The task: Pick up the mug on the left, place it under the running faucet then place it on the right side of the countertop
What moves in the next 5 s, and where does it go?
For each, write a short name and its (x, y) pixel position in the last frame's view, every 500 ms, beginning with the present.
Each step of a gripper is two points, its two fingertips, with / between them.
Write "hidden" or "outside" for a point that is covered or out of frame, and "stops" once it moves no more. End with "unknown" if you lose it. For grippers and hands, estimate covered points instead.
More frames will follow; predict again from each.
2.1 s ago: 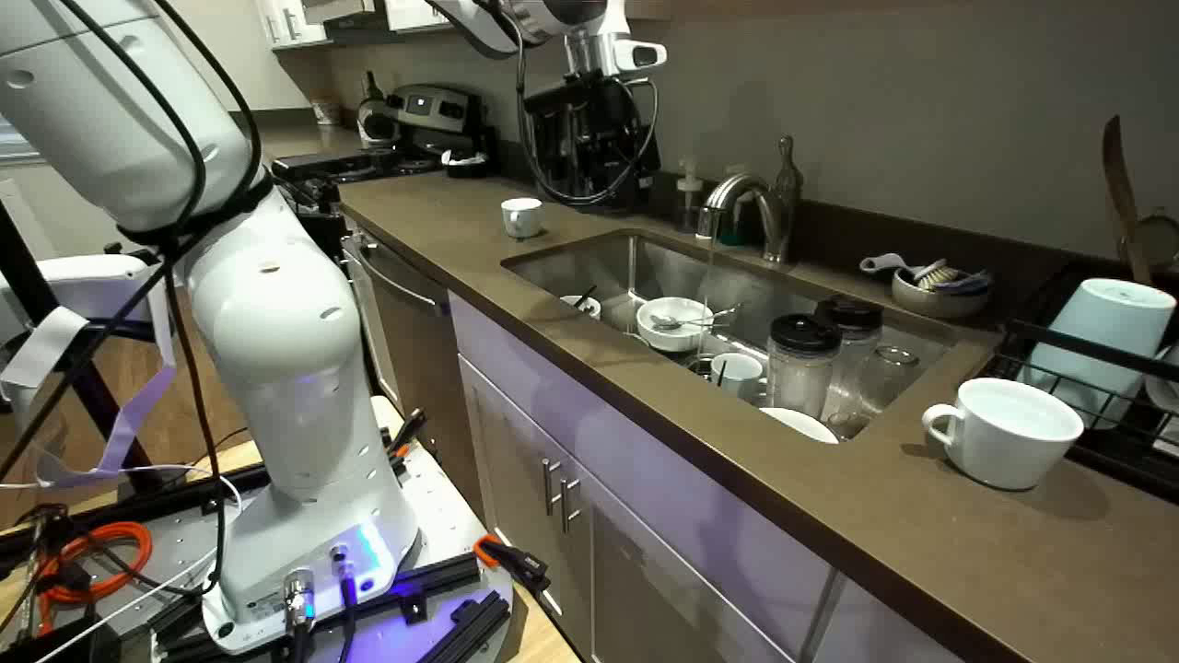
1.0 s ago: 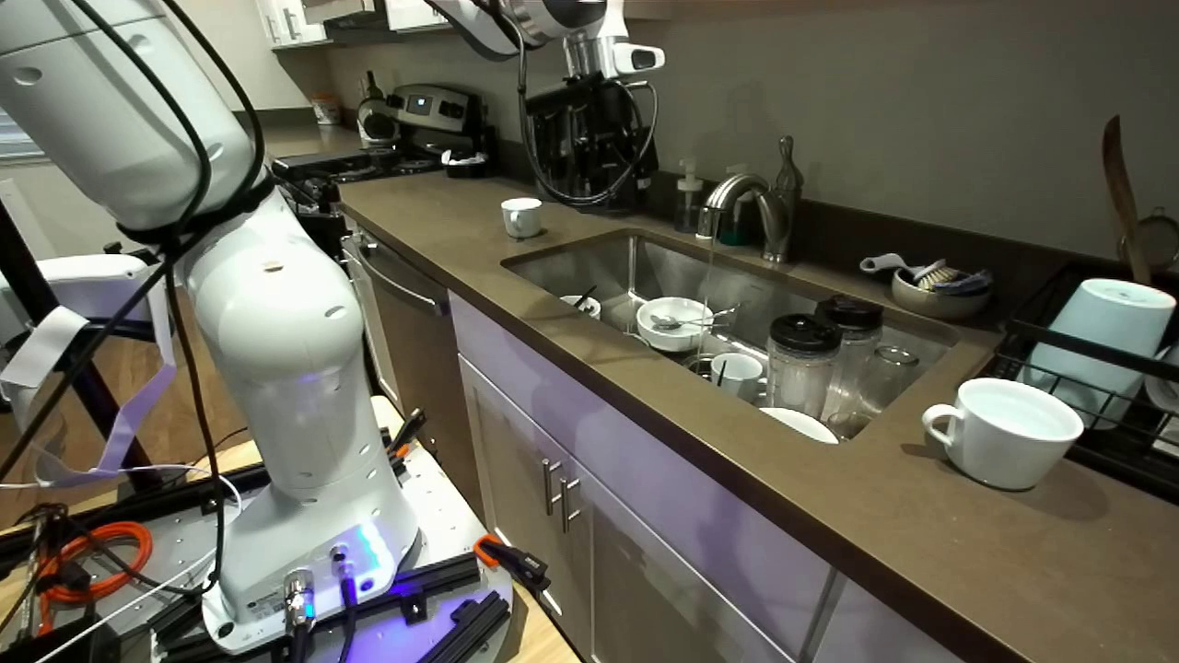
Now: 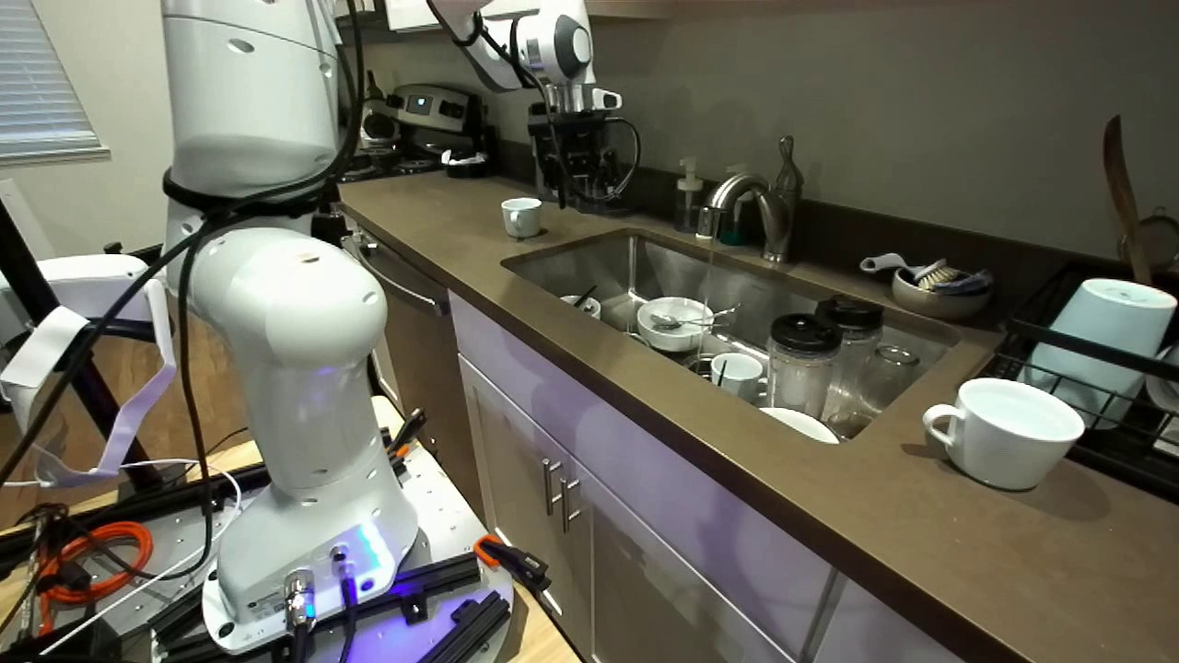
gripper: (607, 205)/(566, 208) (567, 212)/(527, 213) (553, 220)/(513, 219) (552, 221)/(511, 221) (539, 237)/(500, 236) (539, 234)/(500, 232) (542, 234)/(505, 233) (541, 239)/(511, 238) stops

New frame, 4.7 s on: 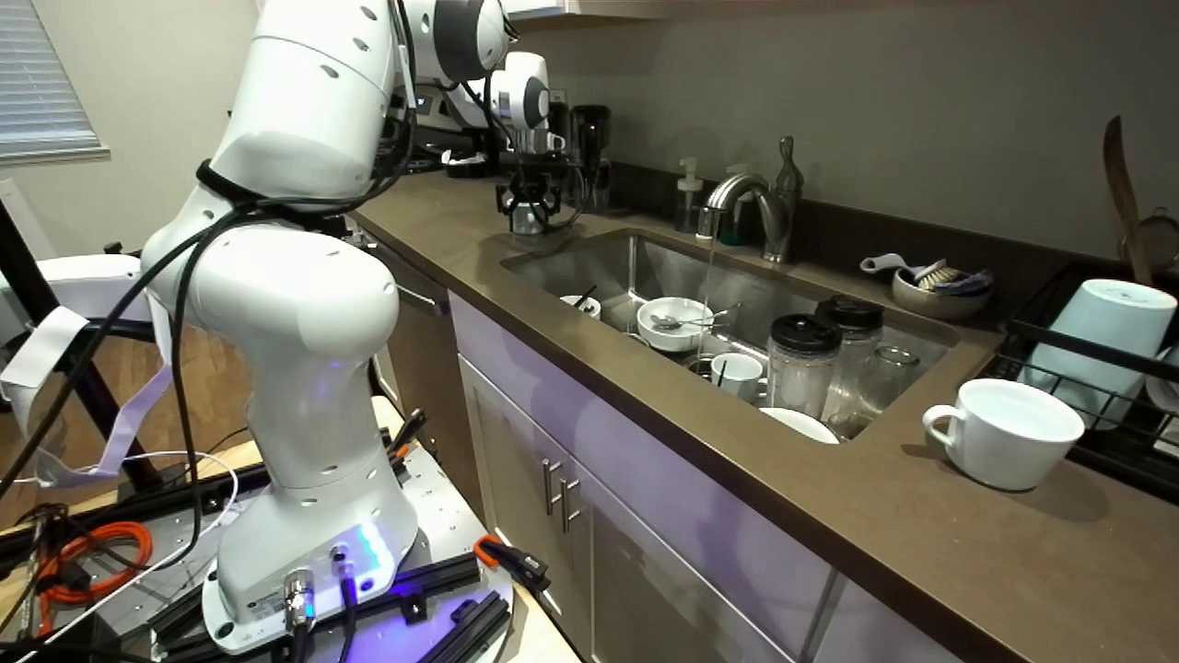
small white mug: (529, 215) (531, 215) (531, 215) (530, 215) (529, 214) (527, 213) (518, 210) (533, 203) (544, 213) (562, 219) (588, 213)
gripper: (547, 231)/(515, 230) (538, 234)/(524, 234) (535, 235)/(528, 235) (544, 229)/(523, 229) (537, 230)/(530, 230) (535, 230)/(528, 230) (525, 223)/(518, 223) (537, 218)/(530, 218) (539, 233)/(532, 233) (556, 241)/(549, 240) (580, 235)/(572, 234)

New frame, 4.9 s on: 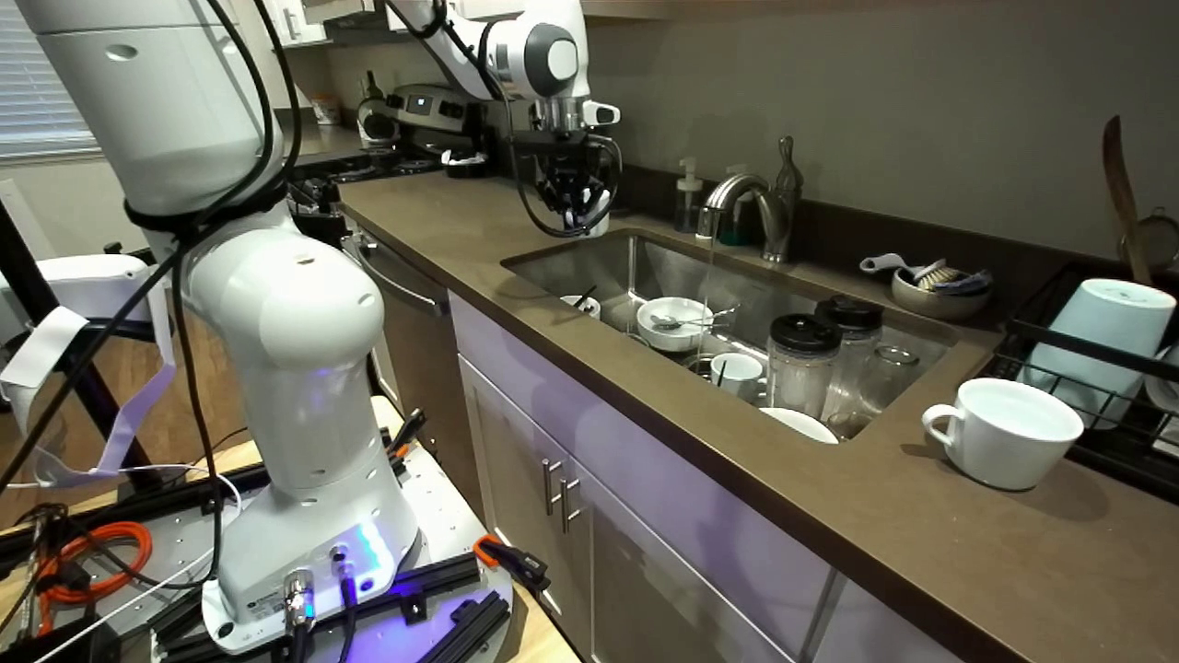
small white mug: (588, 212) (588, 217) (586, 234) (612, 240) (639, 250) (652, 266) (661, 262) (669, 255) (674, 261) (689, 269) (710, 263)
gripper: (579, 234)/(571, 234) (579, 238)/(572, 237) (571, 256)/(564, 255) (603, 255)/(596, 254) (625, 269)/(618, 267) (630, 288)/(624, 286) (644, 278)/(638, 276) (655, 277)/(648, 275) (657, 283)/(650, 281) (676, 289)/(669, 288) (701, 288)/(693, 287)

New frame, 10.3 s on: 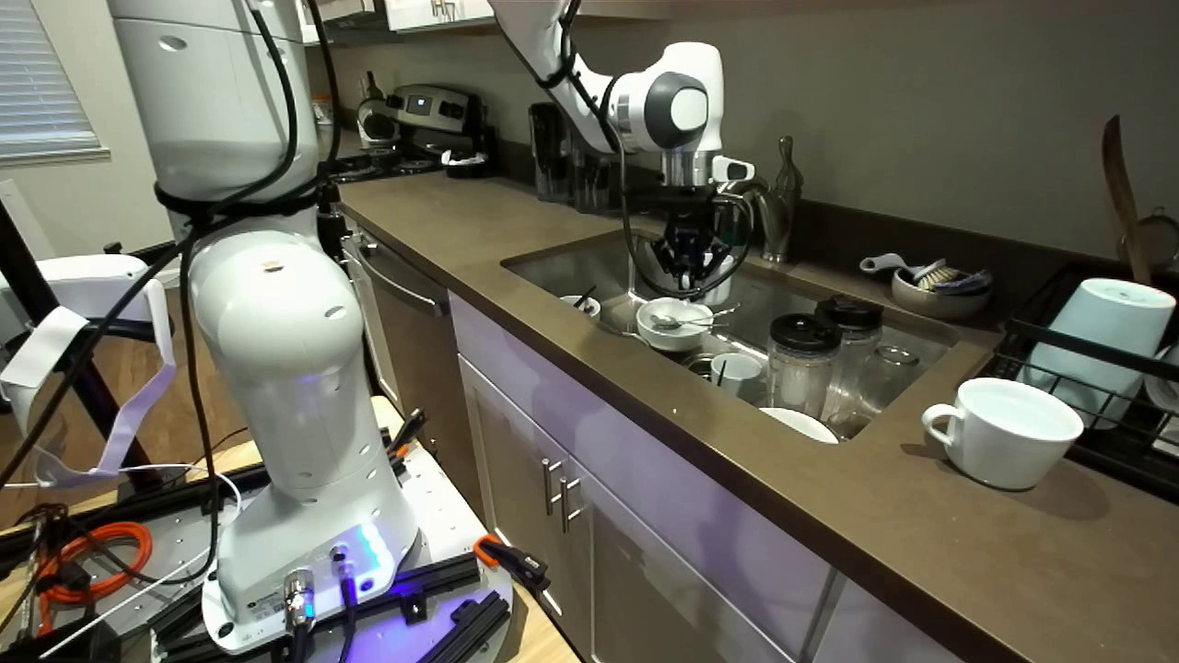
small white mug: (704, 278) (692, 301) (699, 299) (739, 292) (794, 287) (815, 310) (829, 332) (830, 347) (822, 352) (832, 359) (846, 364)
gripper: (694, 301)/(686, 299) (676, 326)/(668, 324) (674, 326)/(667, 324) (710, 319)/(702, 316) (758, 316)/(750, 312) (774, 335)/(767, 331) (780, 360)/(773, 354) (783, 371)/(777, 365) (759, 372)/(754, 366) (753, 369)/(748, 363) (785, 385)/(781, 378)

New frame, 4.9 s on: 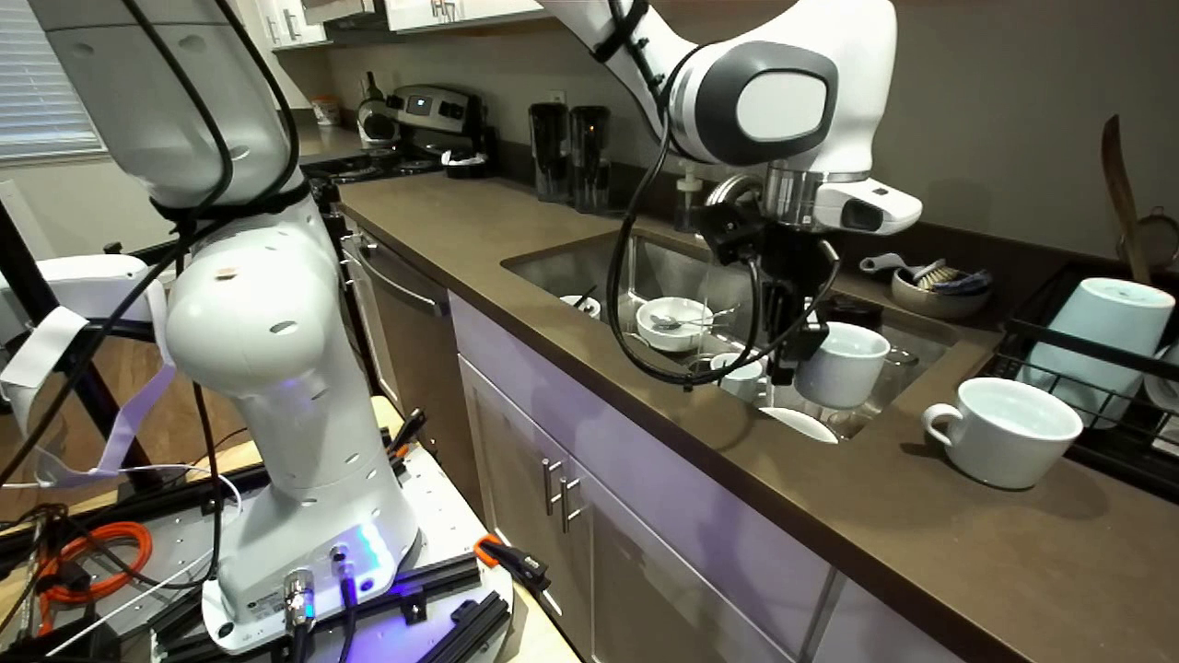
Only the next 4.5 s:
small white mug: (840, 365) (879, 366) (908, 379) (924, 401) (947, 416) (961, 422) stops
wide white mug: (1009, 433) (1009, 433) (1009, 433) (1036, 443) (1068, 457) (1088, 464) stops
gripper: (780, 384)/(777, 378) (818, 383)/(814, 376) (843, 396)/(839, 389) (857, 414)/(853, 406) (875, 428)/(871, 419) (888, 434)/(884, 425) (890, 435)/(887, 426) (889, 431)/(886, 423) (885, 432)/(879, 416) (877, 434)/(863, 396)

